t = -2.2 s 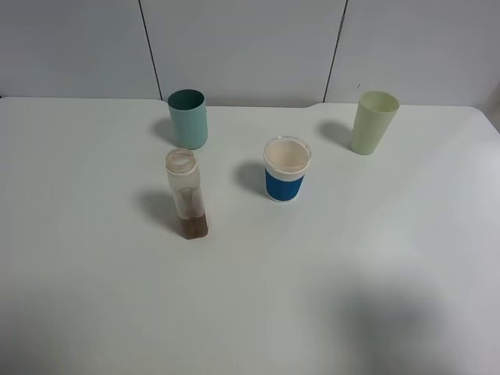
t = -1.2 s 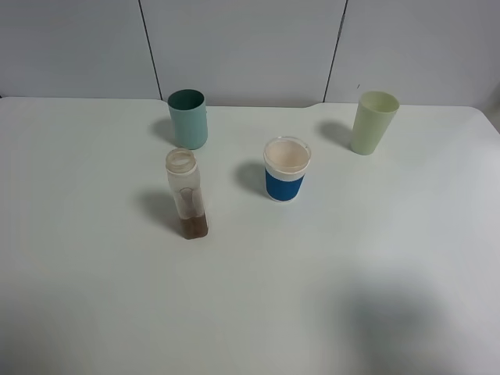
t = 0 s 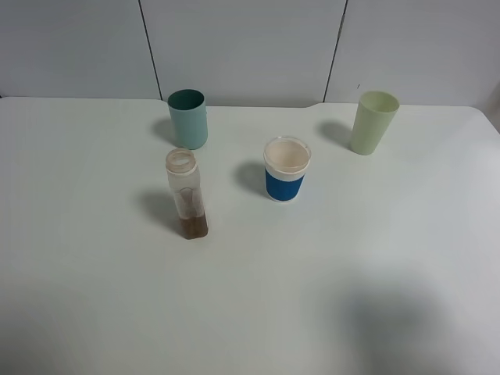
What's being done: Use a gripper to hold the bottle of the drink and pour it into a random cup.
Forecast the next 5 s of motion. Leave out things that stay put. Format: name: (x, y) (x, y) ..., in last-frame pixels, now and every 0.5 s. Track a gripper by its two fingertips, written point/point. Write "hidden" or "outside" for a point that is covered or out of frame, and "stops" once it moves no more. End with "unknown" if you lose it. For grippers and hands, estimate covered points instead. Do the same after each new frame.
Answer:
black robot gripper: outside outside outside outside outside outside outside (41, 223)/(42, 213) (63, 227)/(65, 218) (104, 239)/(107, 229) (142, 253)/(144, 243)

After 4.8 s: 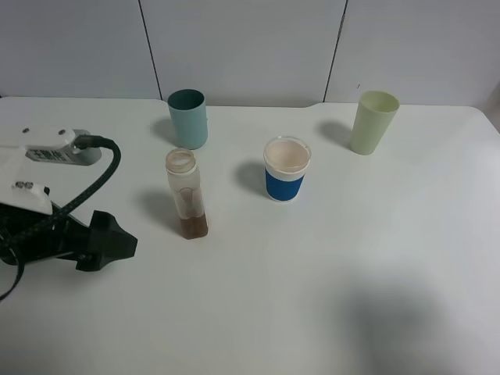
clear bottle with brown drink: (187, 195) (187, 195) (187, 195) (187, 195) (187, 195) (187, 195) (187, 195) (190, 195) (197, 196) (204, 196) (207, 195)
black robot gripper: (134, 250)/(137, 241) (159, 257)/(161, 248) (191, 245)/(191, 237) (198, 233)/(186, 224) (205, 221)/(181, 212) (212, 209)/(176, 199) (223, 202)/(177, 192) (231, 200)/(182, 189) (233, 207)/(190, 192) (235, 213)/(199, 196) (237, 221)/(203, 199)

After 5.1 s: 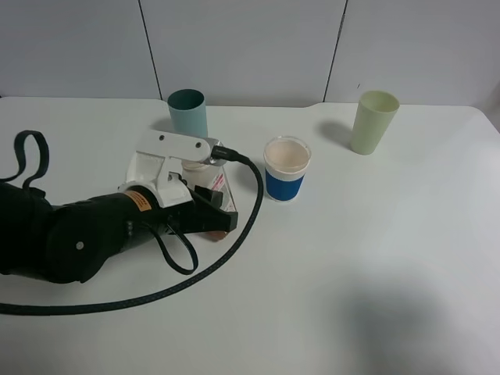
clear bottle with brown drink: (207, 195) (185, 167) (159, 148) (138, 122) (117, 95) (99, 75) (112, 78) (121, 83) (127, 76) (133, 75) (139, 74)
black robot gripper: (237, 222)/(203, 200) (213, 196)/(181, 172) (176, 162)/(151, 147) (159, 135)/(131, 120) (142, 108)/(112, 93) (133, 91)/(98, 76) (148, 99)/(114, 80) (159, 107)/(125, 86) (171, 101)/(132, 79) (173, 101)/(138, 76) (171, 99)/(141, 72)

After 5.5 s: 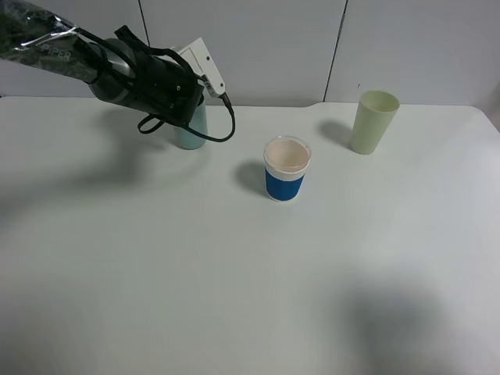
clear bottle with brown drink: (145, 73) (143, 70) (141, 69) (137, 77) (135, 80) (135, 79) (142, 79) (144, 79) (143, 74) (142, 67) (140, 64)
black robot gripper: (170, 97)/(145, 67) (167, 94)/(142, 63) (164, 93)/(140, 61) (160, 101)/(137, 69) (157, 104)/(135, 72) (156, 103)/(135, 71) (162, 103)/(142, 70) (164, 103)/(145, 69) (161, 98)/(144, 63) (157, 91)/(144, 55) (154, 89)/(142, 53)

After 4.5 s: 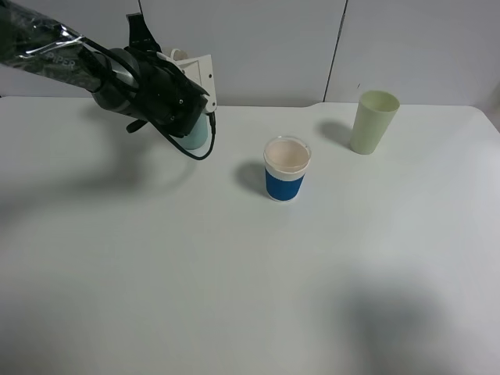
clear bottle with brown drink: (142, 66) (140, 64) (137, 63) (135, 62) (134, 61) (134, 60) (133, 59) stops
black robot gripper: (157, 91)/(144, 55) (154, 89)/(142, 53) (151, 88)/(140, 51) (148, 87)/(139, 49) (147, 86)/(138, 48) (146, 85)/(138, 48) (145, 84)/(137, 47) (144, 83)/(137, 46) stops

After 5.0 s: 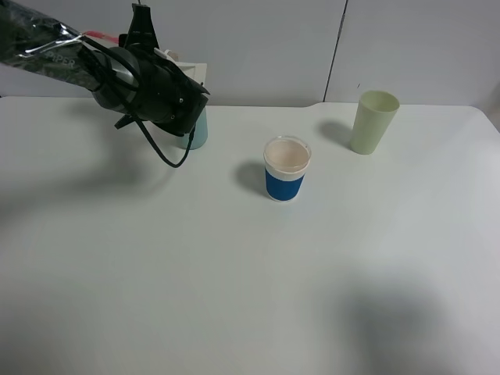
clear bottle with brown drink: (131, 57) (131, 56) (133, 53) (135, 51) (137, 50) (130, 47) (135, 49) (138, 49) (137, 49) (136, 48) (153, 55)
black robot gripper: (141, 82)/(137, 45) (140, 81)/(138, 44) (142, 78)/(140, 41) (143, 76)/(143, 38) (143, 75)/(145, 38) (137, 73)/(141, 35) (140, 75)/(146, 36) (143, 75)/(150, 37) (144, 74)/(149, 36) (144, 74)/(147, 35) (162, 80)/(159, 42)

